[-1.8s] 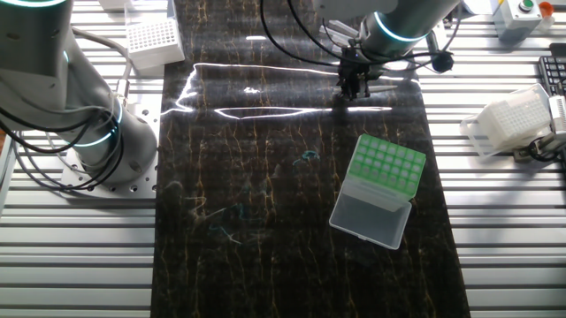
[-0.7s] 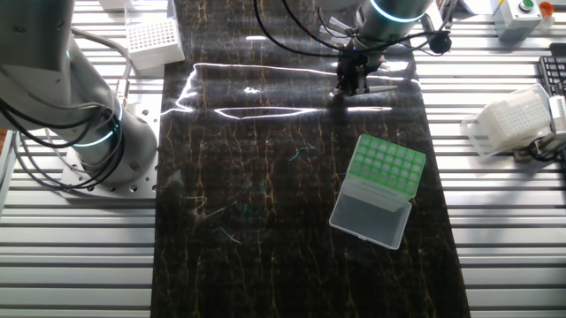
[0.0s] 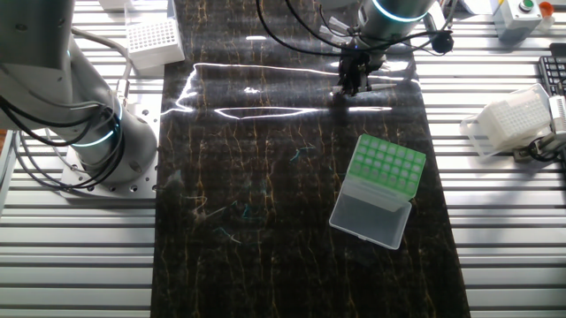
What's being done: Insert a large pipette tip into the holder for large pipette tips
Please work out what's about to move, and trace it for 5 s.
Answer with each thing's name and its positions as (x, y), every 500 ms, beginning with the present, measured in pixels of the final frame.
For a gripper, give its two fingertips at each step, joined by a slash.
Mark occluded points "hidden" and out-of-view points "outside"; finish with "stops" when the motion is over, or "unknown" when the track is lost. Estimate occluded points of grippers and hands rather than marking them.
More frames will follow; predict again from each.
large clear pipette tip: (363, 88) (363, 89) (363, 89) (363, 88) (378, 84) (388, 87) (396, 91) (401, 94) stops
gripper: (342, 92)/(342, 92) (341, 88)/(343, 96) (338, 92)/(340, 99) (338, 94)/(339, 98) (348, 88)/(349, 92) (360, 91)/(362, 95) (370, 96)/(371, 100) (375, 100)/(376, 104) stops

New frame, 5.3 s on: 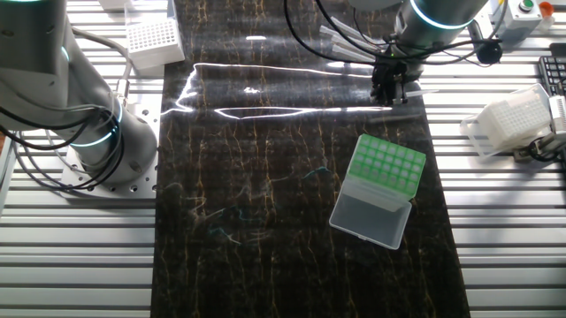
large clear pipette tip: (402, 95) (403, 95) (402, 95) (402, 95) (404, 93) (411, 91) (418, 91) (422, 95) (417, 103) stops
gripper: (375, 100)/(376, 104) (375, 100)/(376, 104) (374, 100)/(375, 104) (375, 100)/(376, 104) (376, 100)/(376, 104) (384, 95)/(385, 99) (394, 95)/(395, 99) (393, 98)/(394, 102) (390, 103)/(390, 107) stops

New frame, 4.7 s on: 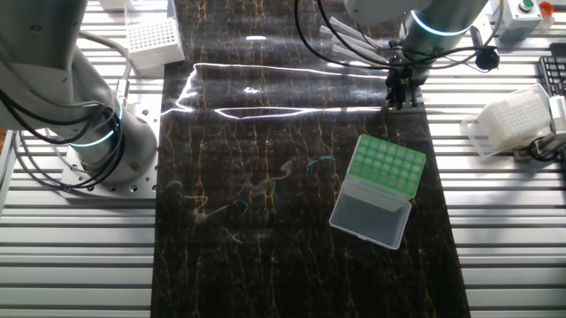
gripper: (390, 104)/(391, 108) (391, 101)/(392, 109) (394, 97)/(395, 99) (394, 96)/(395, 98) (395, 96)/(396, 98) (395, 96)/(395, 98) (391, 96)/(392, 98) (386, 98)/(386, 98) (391, 93)/(391, 93) (391, 94)/(391, 94) (388, 97)/(388, 97)

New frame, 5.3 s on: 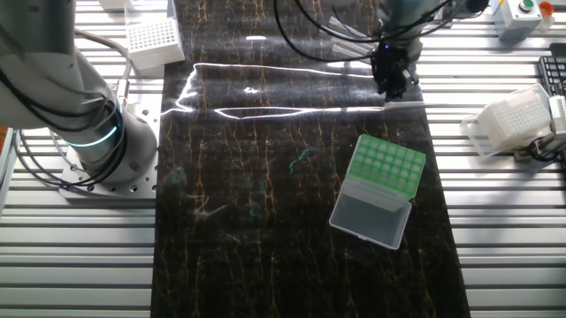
gripper: (384, 97)/(387, 100) (381, 103)/(383, 104) (382, 104)/(382, 104) (383, 99)/(390, 103) (384, 101)/(391, 105) (384, 103)/(391, 107) (385, 103)/(390, 106) (391, 102)/(392, 104) (387, 103)/(394, 107) stops

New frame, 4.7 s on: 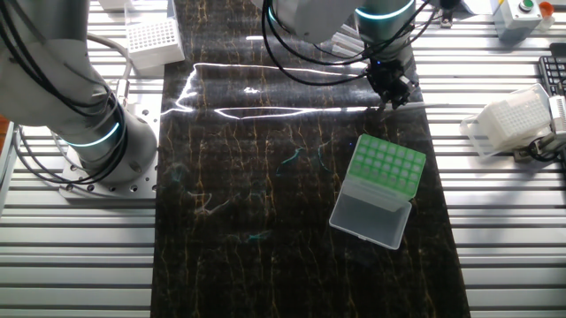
large clear pipette tip: (415, 105) (415, 105) (416, 104) (416, 104) (414, 99) (416, 100) (418, 103) (421, 99) (422, 95) (420, 89) (415, 80)
gripper: (389, 105)/(396, 109) (390, 105)/(397, 109) (390, 105)/(396, 110) (390, 105)/(396, 110) (391, 108)/(395, 112) (393, 108)/(395, 111) (394, 104)/(396, 107) (397, 96)/(399, 100) (399, 91)/(400, 94) (400, 80)/(400, 84) (396, 73)/(396, 77)

